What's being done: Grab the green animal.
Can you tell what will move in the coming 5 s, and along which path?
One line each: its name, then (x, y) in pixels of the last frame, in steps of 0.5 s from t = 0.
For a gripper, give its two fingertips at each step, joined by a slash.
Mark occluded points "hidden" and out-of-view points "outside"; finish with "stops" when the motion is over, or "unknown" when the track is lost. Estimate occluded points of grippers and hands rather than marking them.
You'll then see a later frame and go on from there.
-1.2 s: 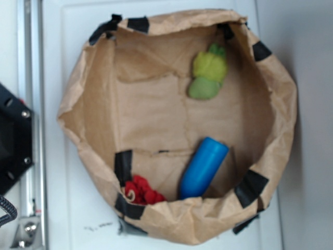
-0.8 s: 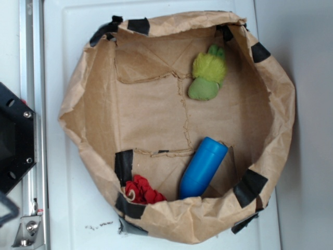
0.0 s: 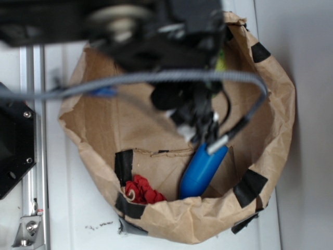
green plush animal: (208, 73) (208, 73) (208, 73) hidden (208, 73) (208, 73) (208, 73) hidden (208, 71) (207, 71) (212, 81)
black robot gripper: (188, 130)/(166, 78) (200, 111)/(172, 66) (198, 122)/(174, 77) (201, 123)/(179, 81) (215, 103)/(191, 64) (220, 97)/(196, 58) (220, 102)/(195, 64) (222, 104)/(196, 67) (222, 98)/(197, 63) (214, 92)/(197, 65) (204, 96)/(197, 76)

